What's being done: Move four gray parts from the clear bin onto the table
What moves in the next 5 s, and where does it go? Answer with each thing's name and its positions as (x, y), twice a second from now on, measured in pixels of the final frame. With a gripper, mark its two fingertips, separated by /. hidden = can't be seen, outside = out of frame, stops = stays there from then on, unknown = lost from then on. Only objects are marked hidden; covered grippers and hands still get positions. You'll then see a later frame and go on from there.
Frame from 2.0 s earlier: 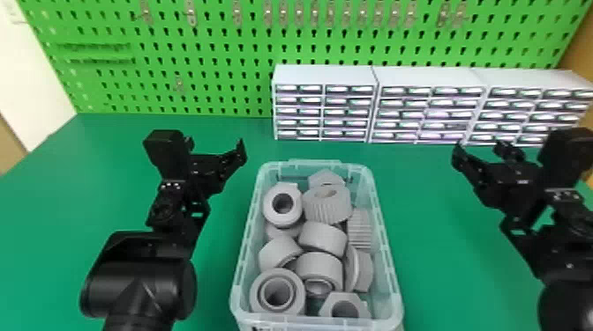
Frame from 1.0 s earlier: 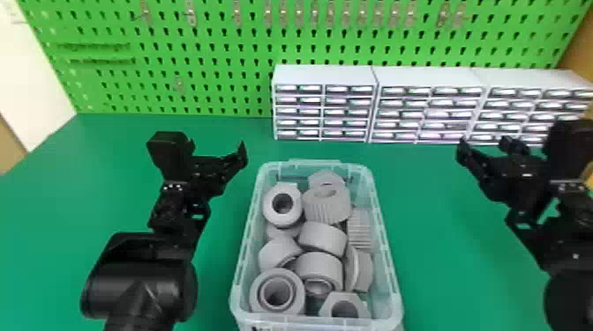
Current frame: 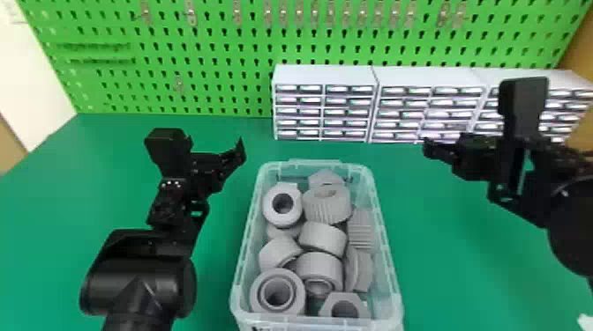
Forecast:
robot's left gripper: (196, 138)/(242, 139) (198, 136)/(244, 138) (199, 135)/(245, 138) (197, 138)/(243, 140) (197, 138)/(243, 139) (198, 138)/(244, 139) (199, 138)/(245, 139) (198, 132)/(244, 134) (200, 126)/(246, 127) stops
robot's right gripper: (426, 138)/(459, 134) (411, 135)/(442, 129) (388, 141)/(418, 135) (355, 151)/(382, 143) (335, 163)/(361, 153) (324, 182)/(348, 170) (312, 192)/(334, 179) (312, 197)/(332, 183) (311, 202)/(331, 188) (312, 213)/(331, 199) (305, 210)/(324, 195)

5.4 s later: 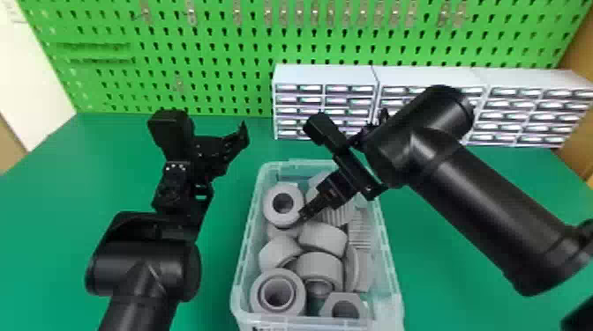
gray ribbed gear: (330, 204) (331, 206) (328, 205) (323, 195) (319, 183) (322, 168) (346, 159) (381, 160) (416, 168) (449, 185) (467, 212)
robot's left gripper: (198, 121)/(245, 122) (197, 122)/(244, 123) (196, 123)/(243, 124) (196, 125)/(243, 126) (195, 127)/(242, 128) (195, 130)/(242, 131) (195, 133)/(241, 134) stops
robot's right gripper: (301, 215)/(319, 200) (308, 219)/(319, 210) (308, 215)/(316, 209) (302, 206)/(309, 200) (298, 192)/(306, 185) (303, 176)/(311, 170) (325, 164)/(334, 160) (359, 161)/(368, 157) (393, 168)/(403, 165) (425, 182)/(436, 181) (443, 210)/(454, 210)

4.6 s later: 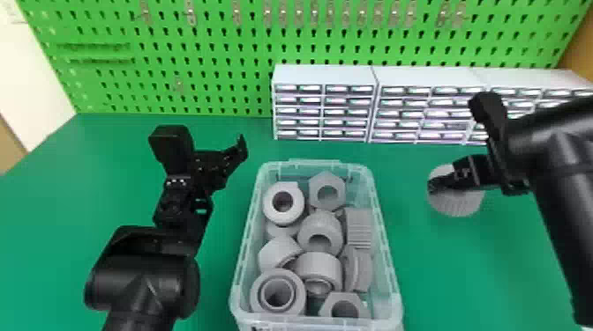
gray ribbed gear: (456, 190) (470, 218) (463, 233) (456, 248) (451, 254) stops
robot's right gripper: (431, 188)/(441, 187) (444, 214)/(455, 214) (439, 229)/(449, 229) (432, 248)/(441, 249) (421, 249)/(440, 250) (418, 224)/(445, 222) (401, 197)/(427, 192) (376, 184)/(401, 175) (361, 176)/(385, 164) (331, 175)/(354, 163) (308, 192)/(328, 175)

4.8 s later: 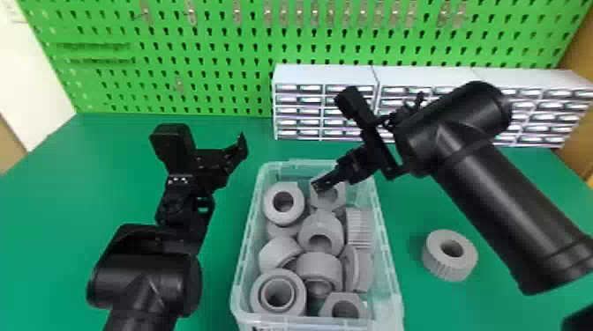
smooth gray ring: (321, 234) (321, 234) (321, 235) (321, 235) (321, 236) (321, 236) (321, 237) (324, 238) (324, 231) (324, 217) (330, 198)
gray bearing: (281, 256) (281, 256) (281, 256) (281, 256) (281, 256) (280, 256) (280, 256) (282, 257) (284, 254) (289, 250) (294, 248)
robot's right gripper: (314, 185)/(335, 170) (304, 204)/(324, 186) (303, 216)/(322, 197) (302, 224)/(320, 205) (301, 230)/(320, 211) (302, 235)/(320, 216) (308, 239)/(322, 226) (311, 239)/(326, 227) (310, 221)/(322, 211) (310, 209)/(322, 199) (316, 190)/(329, 182)

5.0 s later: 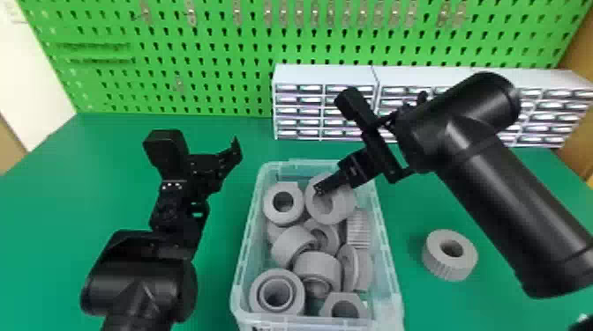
smooth gray ring: (330, 198) (344, 184) (368, 168) (395, 164) (411, 171) (428, 178) (423, 197) (413, 214) (404, 228) (400, 233) (396, 236)
robot's right gripper: (316, 190)/(329, 182) (332, 171)/(346, 165) (357, 156)/(373, 152) (385, 151)/(401, 149) (412, 155)/(429, 155) (420, 165)/(437, 166) (416, 183)/(431, 185) (406, 201)/(420, 204) (396, 213)/(409, 216) (389, 219)/(402, 221) (390, 220)/(408, 223)

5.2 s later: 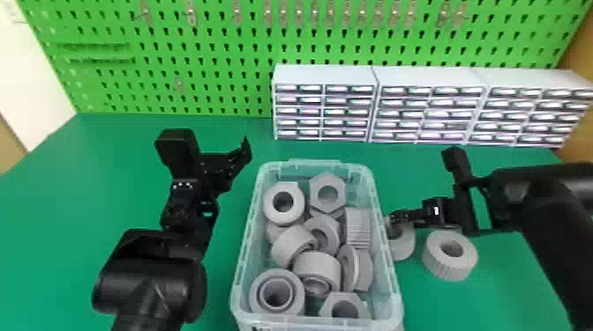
robot's left gripper: (200, 139)/(247, 138) (199, 141)/(246, 141) (198, 143)/(245, 142) (198, 143)/(244, 142) (197, 144)/(244, 143) (196, 144)/(242, 143) (193, 147)/(239, 146) (188, 145)/(235, 144) (187, 146)/(234, 145) (191, 144)/(238, 143) (192, 142)/(239, 141)
robot's right gripper: (391, 219)/(411, 222) (400, 210)/(422, 210) (410, 177)/(435, 173) (411, 132)/(439, 126) (397, 96)/(429, 89) (365, 82)/(397, 71) (334, 99)/(362, 86) (320, 124)/(346, 111) (313, 151)/(338, 140) (317, 166)/(342, 156) (311, 182)/(335, 171)

